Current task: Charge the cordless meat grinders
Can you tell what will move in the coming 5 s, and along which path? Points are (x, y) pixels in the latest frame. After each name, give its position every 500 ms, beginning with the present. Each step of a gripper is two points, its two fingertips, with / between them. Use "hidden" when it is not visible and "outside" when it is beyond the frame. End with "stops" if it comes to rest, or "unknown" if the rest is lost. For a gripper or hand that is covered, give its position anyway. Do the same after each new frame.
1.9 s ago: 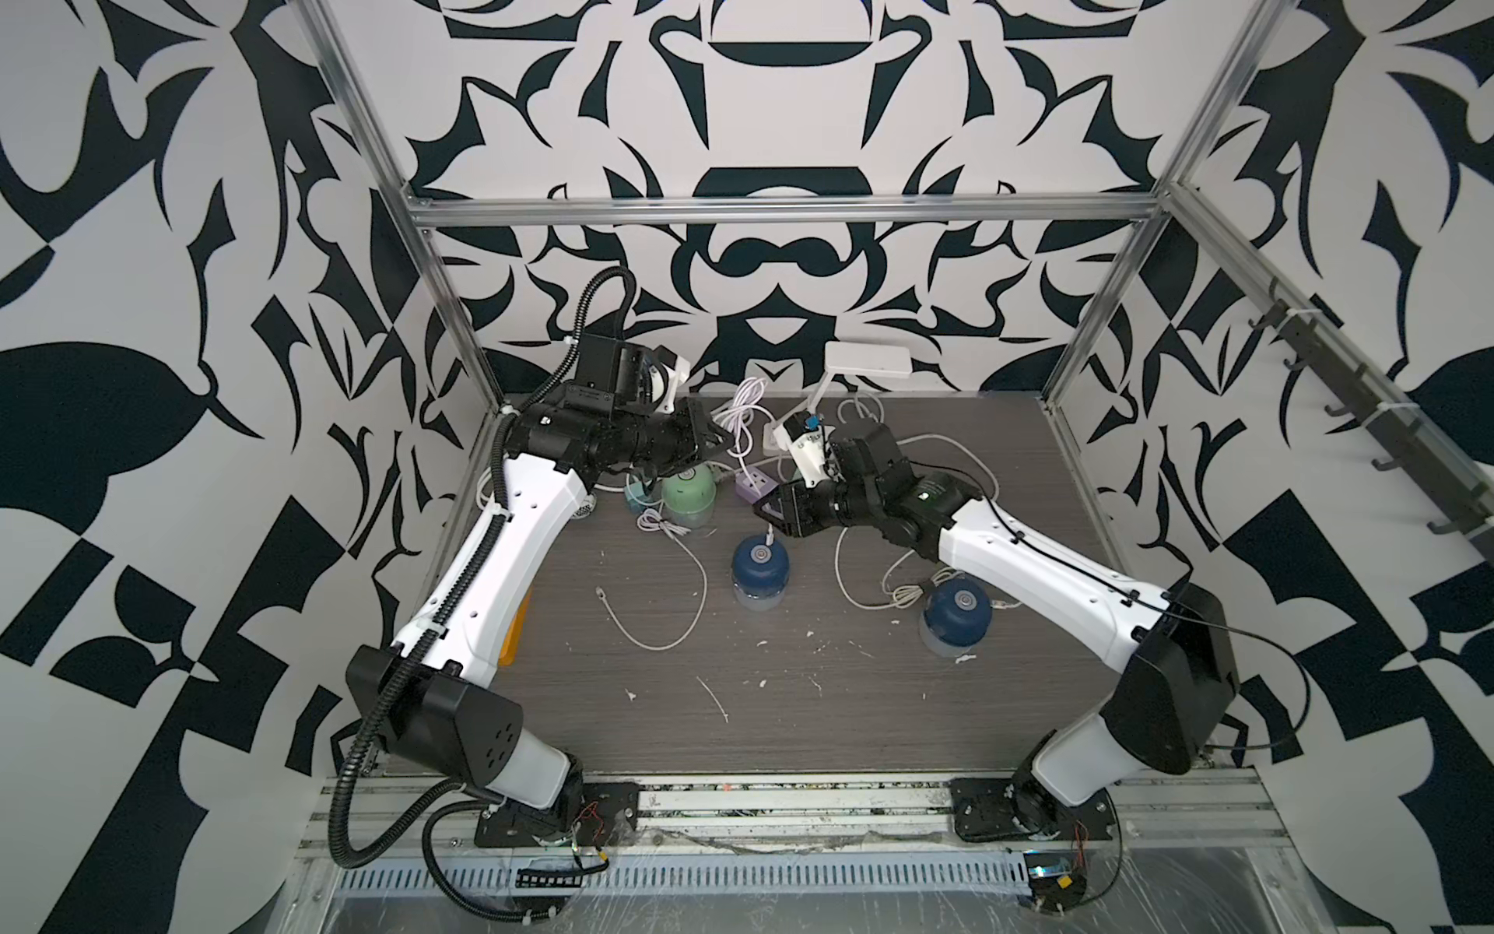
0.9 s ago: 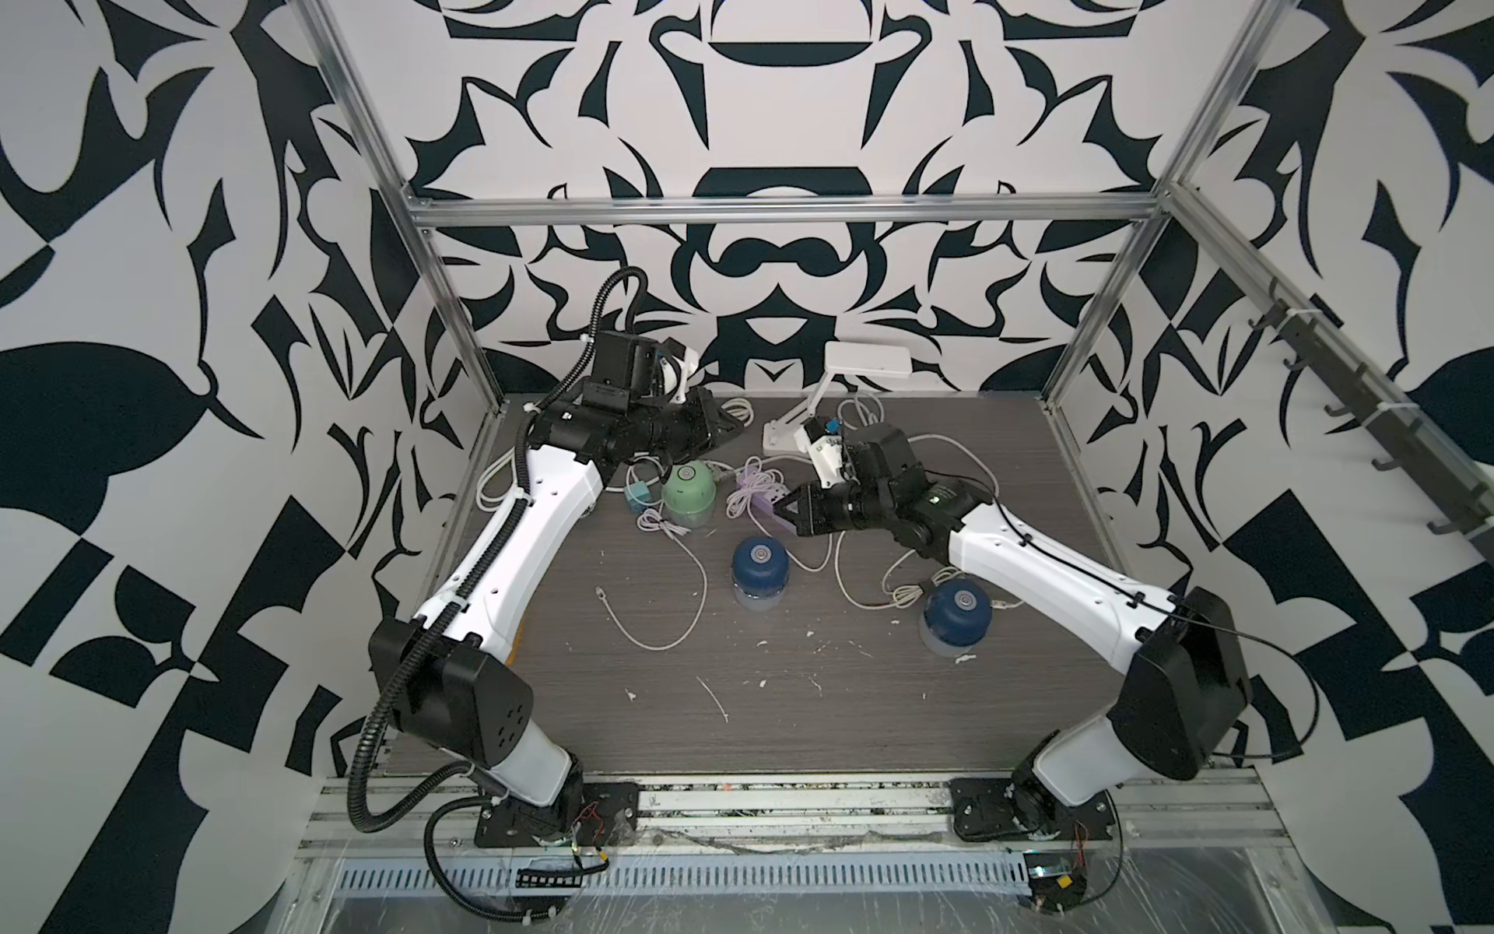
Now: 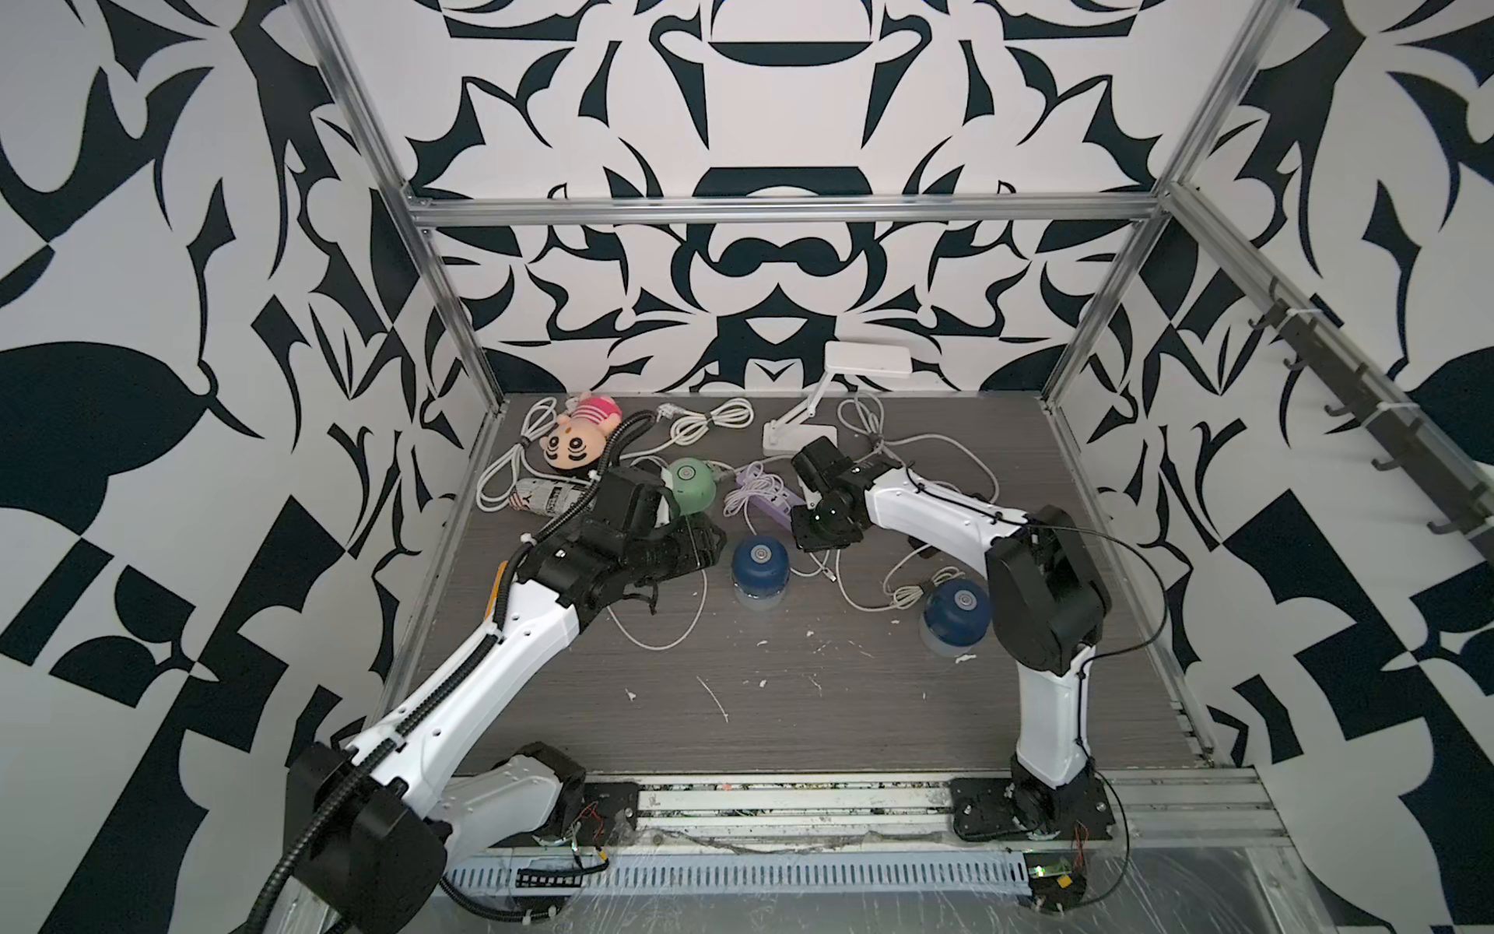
bundled white charging cable: (761, 500) (761, 500) (761, 500) (765, 502) (782, 509) (794, 509) (801, 509) stops
robot's left gripper: (685, 550)/(723, 537) (678, 564)/(717, 549) (680, 561)/(718, 547) (701, 544)/(733, 531) (725, 524)/(742, 514) (746, 504)/(758, 496) (764, 502)/(775, 494) (778, 494)/(786, 487) stops
robot's right gripper: (803, 543)/(817, 541) (805, 543)/(815, 542) (808, 544)/(809, 544) (795, 509)/(796, 509) (790, 476)/(791, 477) (796, 465)/(797, 466) (804, 460)/(805, 461) stops

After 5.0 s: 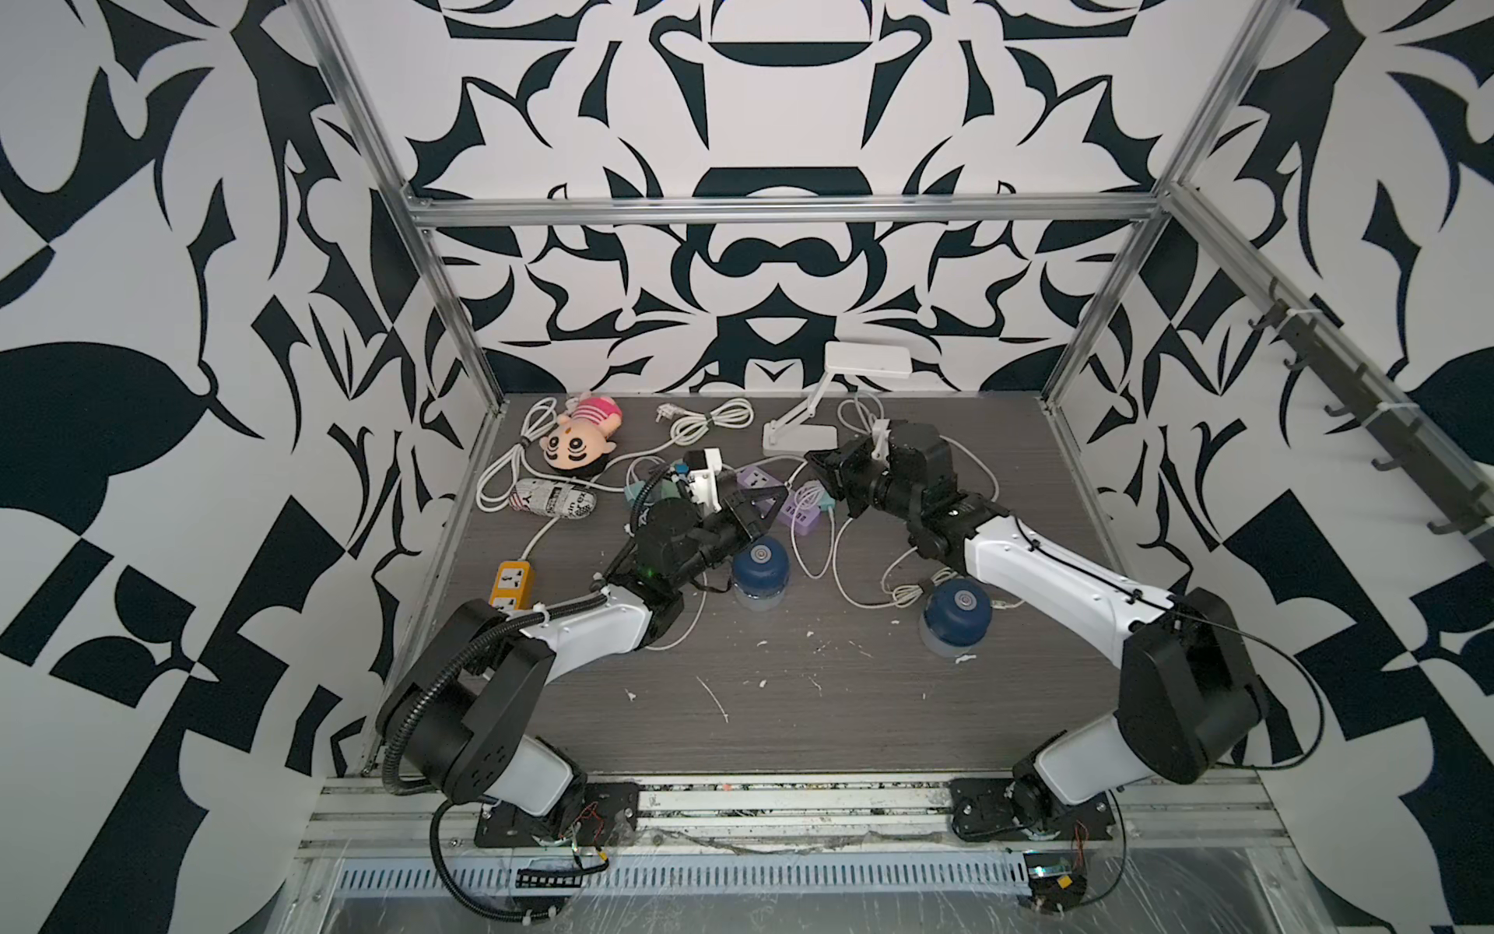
bundled white charging cable: (808, 509) (808, 514) (808, 550) (808, 624) (808, 654) stops
robot's left gripper: (783, 490)/(786, 488) (787, 495)/(788, 494) (765, 538)/(766, 537) (758, 590)/(759, 590) (756, 598)/(757, 598) stops
robot's right gripper: (808, 458)/(809, 459) (805, 461)/(813, 480) (803, 545)/(814, 536) (796, 594)/(802, 576) (780, 607)/(783, 590) (775, 611)/(776, 604) (772, 610)/(773, 604) (772, 606)/(772, 606) (776, 608)/(778, 597) (791, 612)/(795, 584) (773, 604)/(775, 589)

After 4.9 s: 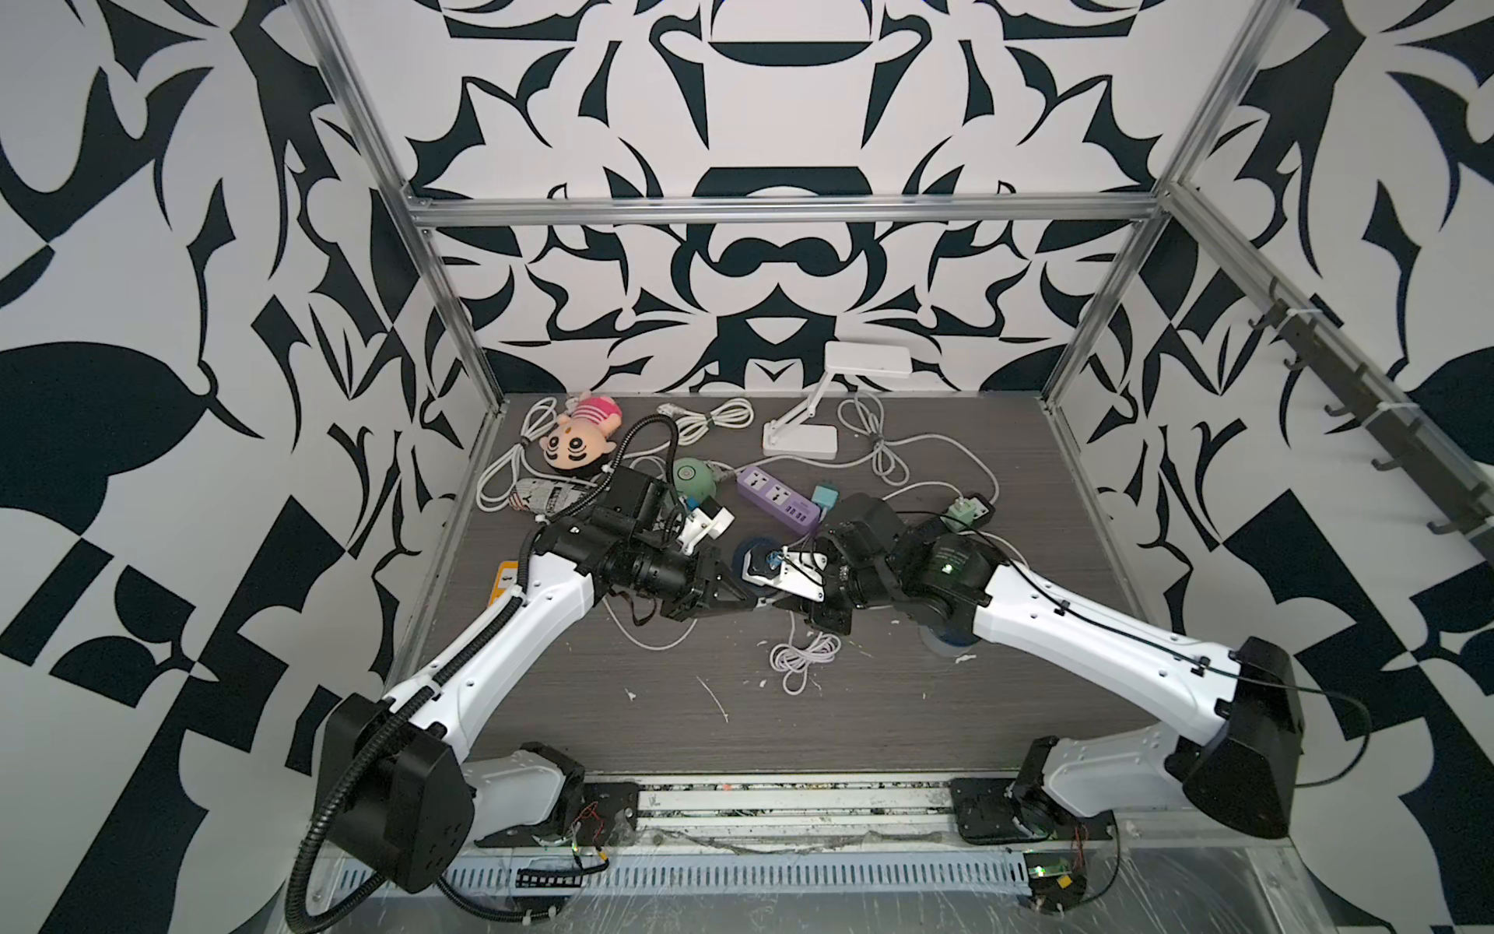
bundled white charging cable: (801, 656) (801, 656) (801, 658) (851, 571) (850, 568) (845, 576) (845, 577) (844, 579) stops
robot's left gripper: (754, 603)/(754, 603) (754, 603)/(754, 603) (734, 608)/(763, 593) (702, 571)/(737, 558) (711, 540)/(747, 527) (738, 538)/(770, 523) (747, 576)/(778, 560) (726, 613)/(773, 629) (736, 593)/(784, 618) (746, 574)/(793, 605) (748, 574)/(793, 606)
robot's right gripper: (775, 604)/(777, 585) (768, 608)/(768, 599) (776, 594)/(776, 592) (864, 484)/(865, 483) (835, 539)/(836, 538) (808, 569)/(809, 568) (812, 566)/(813, 566) (807, 570)/(809, 570) (802, 578)/(803, 578) stops

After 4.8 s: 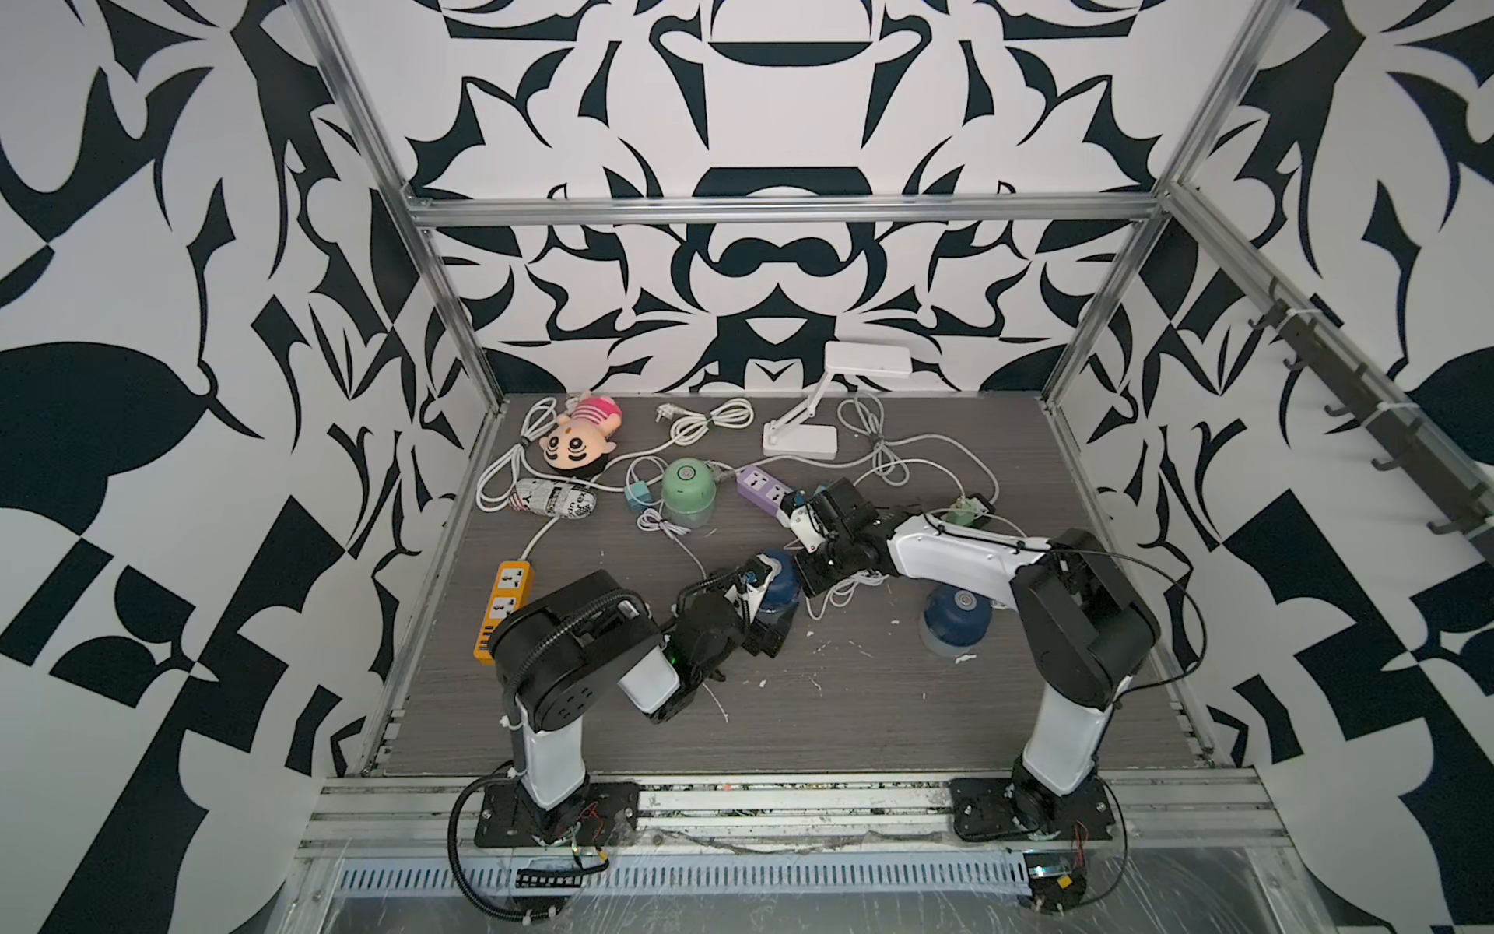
bundled white charging cable: (840, 588) (839, 588) (841, 588) (834, 615) (809, 652) stops
robot's left gripper: (749, 569)/(795, 602) (751, 571)/(793, 599) (744, 562)/(787, 590) (733, 542)/(778, 575) (724, 542)/(768, 577) stops

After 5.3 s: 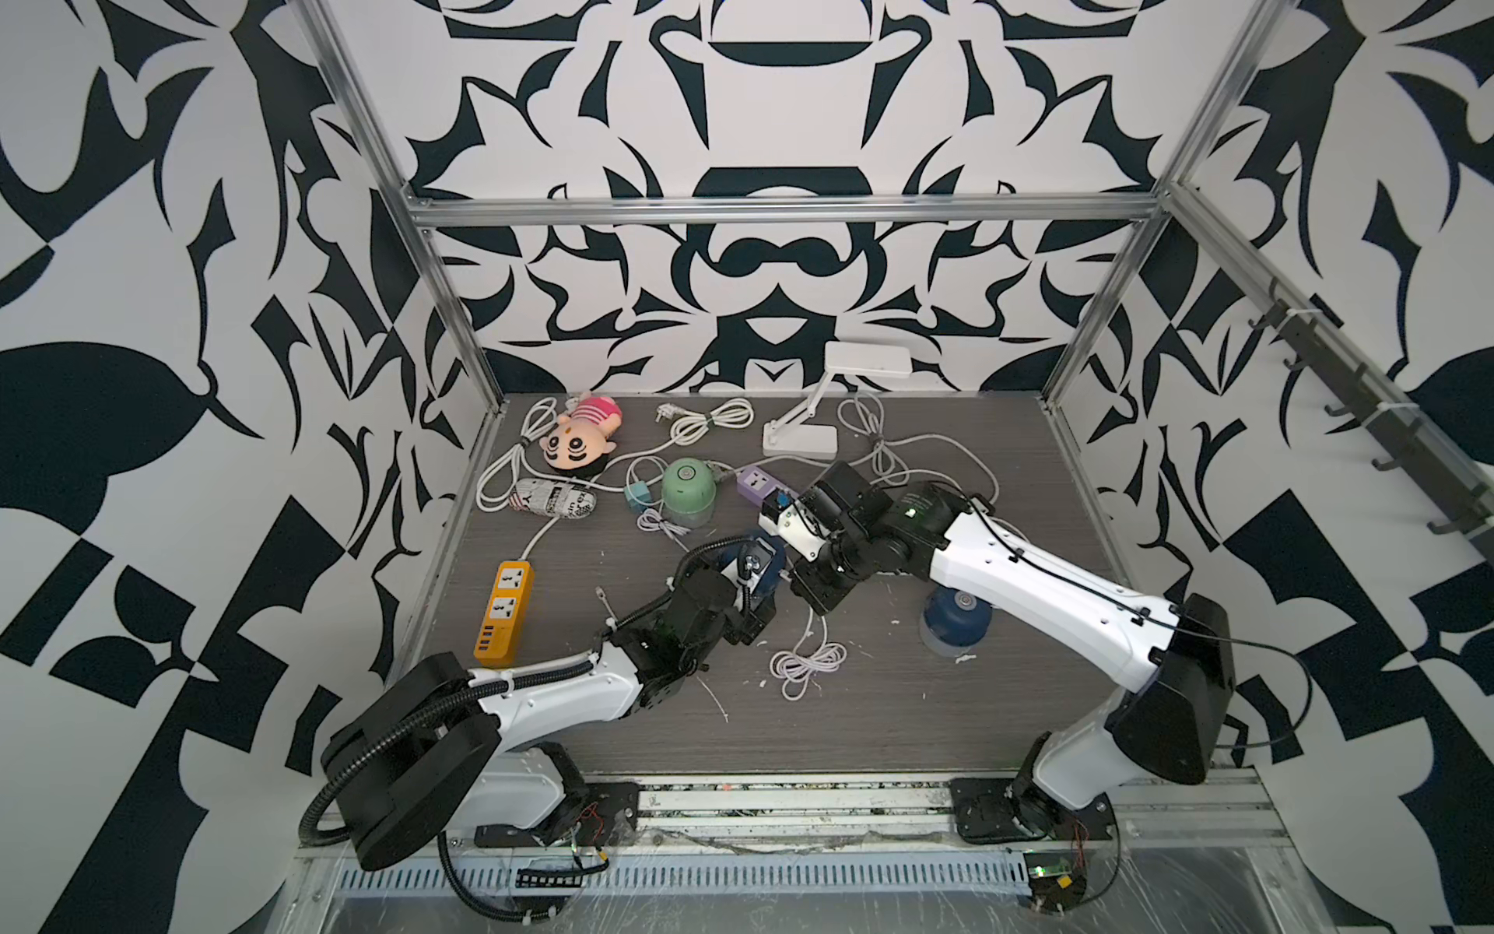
blue cordless meat grinder: (763, 565) (761, 567) (761, 572) (756, 577) (761, 575) (777, 605) (773, 602) (754, 616) stops
robot's left gripper: (728, 554)/(771, 589) (727, 555)/(771, 590) (727, 561)/(770, 596) (730, 570)/(773, 606) (736, 571)/(780, 606) (745, 598)/(786, 634) (746, 599)/(790, 627) (727, 613)/(777, 644) (723, 619)/(776, 647) (676, 606)/(736, 624) (674, 613)/(734, 635)
robot's right gripper: (795, 588)/(796, 587) (792, 587)/(793, 586) (793, 592)/(794, 591) (798, 601)/(800, 600) (809, 589)/(810, 588) (778, 557)/(790, 545) (793, 538)/(806, 529) (801, 524)/(821, 515) (806, 506)/(826, 505) (814, 505)/(842, 509) (813, 480)/(845, 489)

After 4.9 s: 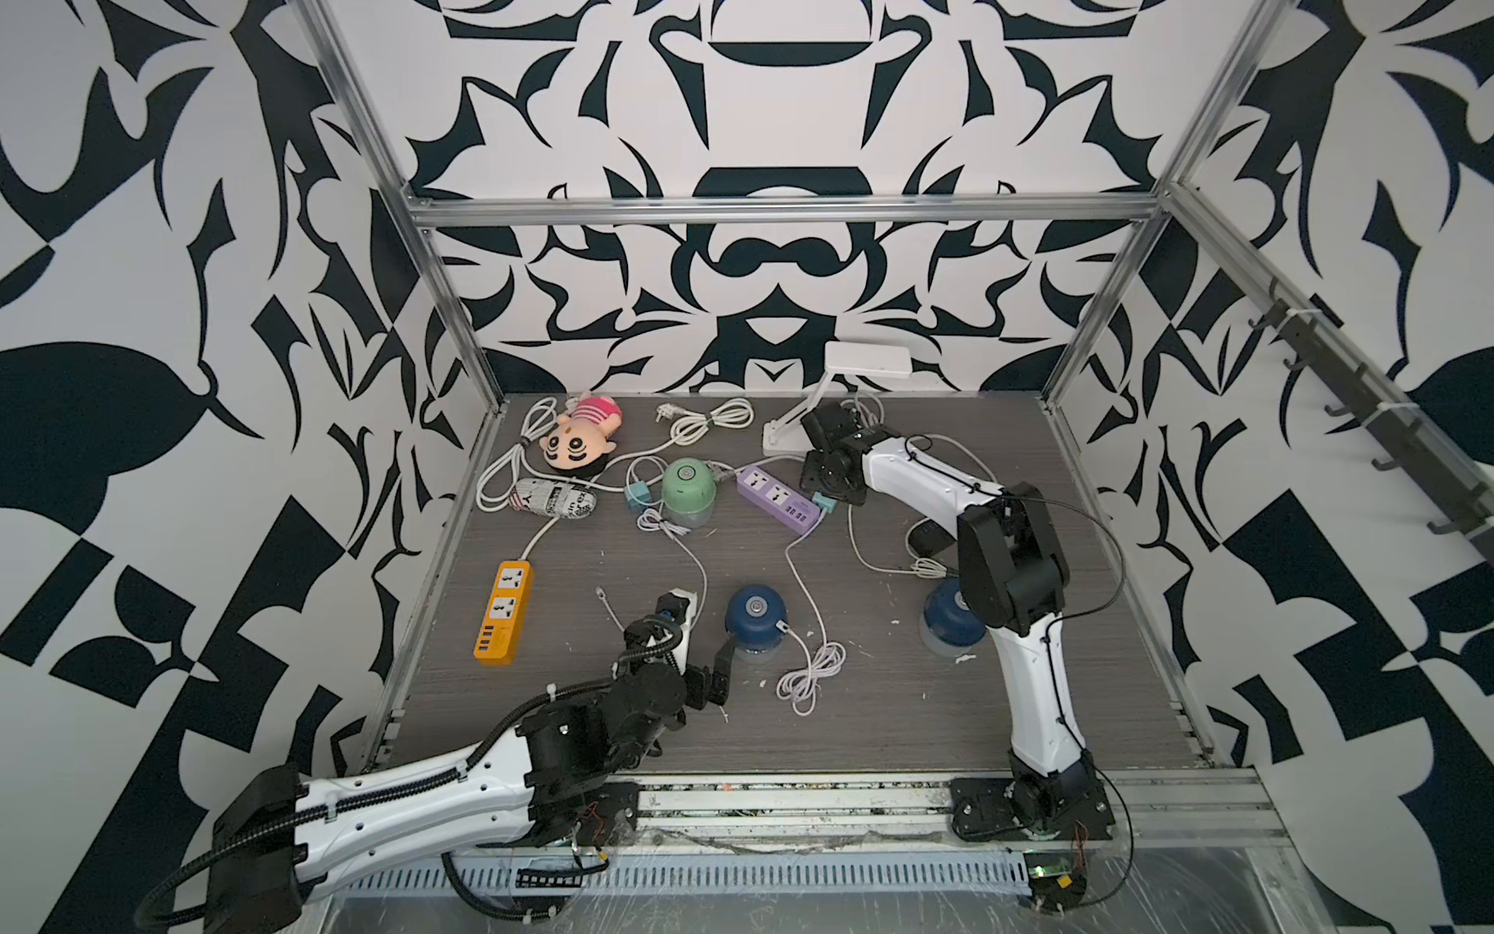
bundled white charging cable: (810, 647) (810, 647) (810, 647) (810, 647) (808, 643) (806, 640) (804, 640) (801, 640) (801, 640) (787, 607) (789, 612)
teal USB charger plug: (824, 497) (824, 501) (831, 507) (827, 498) (808, 477) (791, 472) (777, 470) (770, 467) (768, 467) (749, 427) (749, 467)
robot's left gripper: (673, 612)/(733, 633) (670, 609)/(731, 629) (656, 609)/(718, 626) (673, 562)/(731, 569) (737, 502)/(785, 504) (755, 487)/(784, 480) (757, 485)/(783, 479) (761, 476)/(779, 471) (766, 477)/(778, 474) (743, 440)/(756, 436) (742, 474)/(753, 464)
robot's right gripper: (813, 481)/(846, 490) (818, 489)/(847, 499) (829, 496)/(849, 503) (824, 485)/(843, 496) (807, 458)/(822, 472) (793, 456)/(805, 473) (778, 456)/(789, 473) (768, 459)/(779, 476) (770, 460)/(782, 476) (838, 443)/(860, 451) (842, 498)/(866, 499)

